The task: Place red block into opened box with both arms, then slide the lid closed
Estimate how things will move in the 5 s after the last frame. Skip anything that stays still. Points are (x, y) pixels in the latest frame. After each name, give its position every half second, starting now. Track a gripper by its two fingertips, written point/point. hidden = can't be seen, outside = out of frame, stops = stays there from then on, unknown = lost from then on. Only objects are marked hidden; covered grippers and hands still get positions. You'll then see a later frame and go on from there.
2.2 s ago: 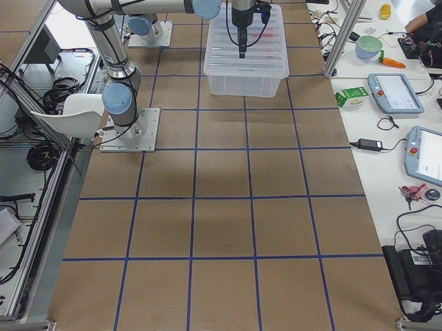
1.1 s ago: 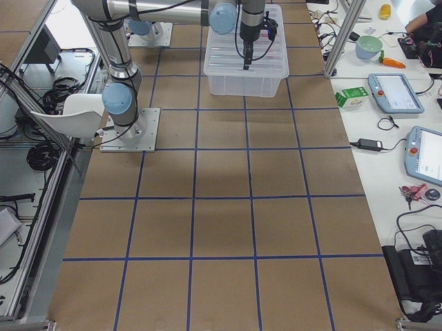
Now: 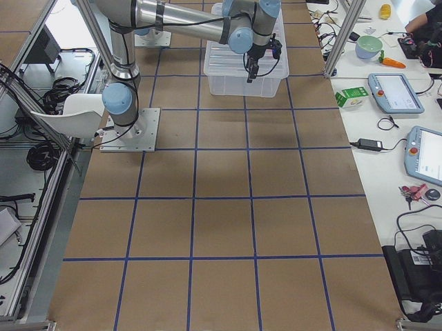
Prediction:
clear plastic box lid: (247, 39) (247, 39) (247, 39) (247, 42) (247, 44) (247, 47) (247, 50) (247, 53) (247, 56) (247, 58) (247, 61)
robot's right gripper: (248, 68)/(249, 82) (247, 72)/(248, 85) (245, 74)/(246, 87) (244, 77)/(245, 90) (245, 81)/(247, 95) (246, 85)/(247, 99) (246, 87)/(249, 101) (246, 91)/(250, 105) (247, 96)/(250, 110) (247, 98)/(251, 113) (247, 101)/(251, 117)

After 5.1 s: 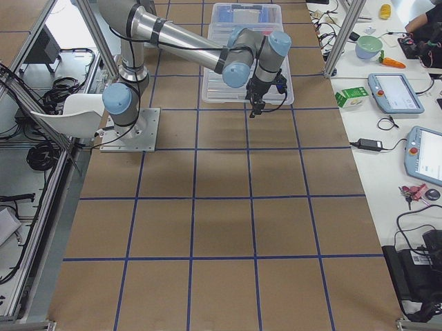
robot's left gripper: outside outside outside outside outside outside outside outside/(244, 5) (244, 4)/(244, 11) (243, 10)/(244, 15) (244, 13)/(244, 15)
robot's right gripper: (247, 102)/(251, 117) (247, 102)/(252, 117) (247, 104)/(252, 119) (248, 104)/(253, 119) (259, 93)/(265, 108) (262, 73)/(265, 87) (260, 61)/(261, 74) (256, 57)/(257, 70) (243, 51)/(243, 65) (237, 51)/(235, 65) (238, 50)/(237, 65)

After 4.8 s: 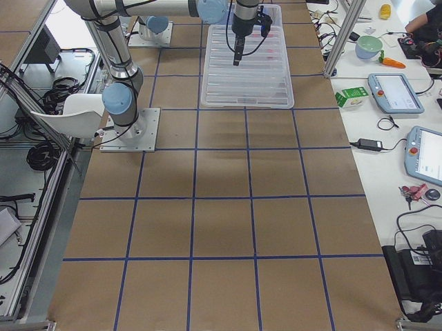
robot's left gripper: (243, 13)/(243, 16) (245, 9)/(245, 12) outside outside (246, 13)/(246, 16) (242, 23)/(242, 26) (240, 29)/(241, 32) (239, 32)/(240, 35) (241, 24)/(242, 31) (240, 7)/(241, 15) outside
robot's right gripper: (237, 50)/(236, 65) (238, 50)/(237, 65) (238, 51)/(237, 65) (238, 52)/(237, 66) (238, 53)/(237, 67) (238, 53)/(236, 67) (238, 53)/(236, 67) (238, 53)/(236, 67) (238, 53)/(236, 67) (238, 54)/(236, 68) (243, 68)/(240, 83)

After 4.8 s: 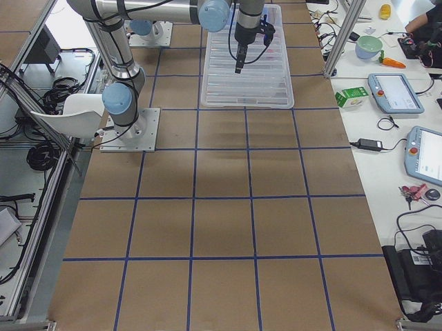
clear plastic box lid: (247, 66) (247, 66) (247, 66) (247, 66) (247, 65) (247, 62) (247, 57) (247, 51) (246, 46) (246, 42) (246, 40)
robot's left gripper: outside/(238, 1) outside outside outside outside stops
robot's right gripper: (240, 59)/(238, 73) (252, 87)/(248, 103) (251, 102)/(249, 118) (244, 108)/(243, 124) (243, 108)/(242, 124) (243, 105)/(244, 120) (245, 99)/(247, 114) (249, 91)/(252, 105) (249, 86)/(254, 99) (248, 81)/(254, 93) (248, 78)/(254, 90)

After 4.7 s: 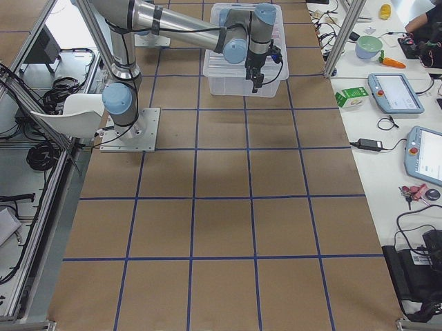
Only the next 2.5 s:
robot's right gripper: (248, 79)/(254, 92) (248, 77)/(254, 90) (250, 75)/(257, 87) (257, 64)/(263, 78) (254, 51)/(253, 66) (243, 48)/(240, 60)

